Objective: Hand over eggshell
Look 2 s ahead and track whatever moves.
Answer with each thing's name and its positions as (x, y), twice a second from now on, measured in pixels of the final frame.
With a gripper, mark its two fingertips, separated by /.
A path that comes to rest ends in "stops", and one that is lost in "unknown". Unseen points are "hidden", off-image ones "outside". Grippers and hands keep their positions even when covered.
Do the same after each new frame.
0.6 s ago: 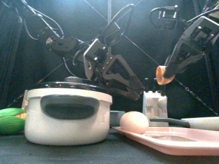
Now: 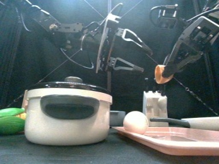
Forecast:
brown eggshell half: (164, 74) (163, 74) (163, 74) (162, 78) (154, 87)
left gripper: (152, 54)/(143, 71) (162, 54)/(152, 74) (167, 60)/(159, 76) (164, 68)/(162, 70) (159, 78)/(157, 80)
right gripper: (164, 76)/(163, 71) (163, 76)/(162, 70) (163, 76)/(162, 70) (163, 78)/(162, 71) (162, 81)/(159, 77)

